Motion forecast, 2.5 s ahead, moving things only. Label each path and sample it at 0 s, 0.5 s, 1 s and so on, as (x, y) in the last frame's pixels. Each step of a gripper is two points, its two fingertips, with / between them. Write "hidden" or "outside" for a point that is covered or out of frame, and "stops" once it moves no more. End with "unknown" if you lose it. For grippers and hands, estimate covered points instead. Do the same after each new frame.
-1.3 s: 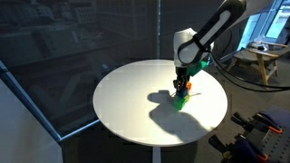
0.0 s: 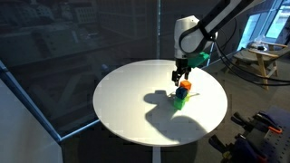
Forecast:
gripper: (186, 79)/(178, 85) (190, 76)/(179, 82) (190, 75)/(177, 80) (192, 71)/(178, 76) (195, 66)/(181, 70) (197, 65)/(182, 69)

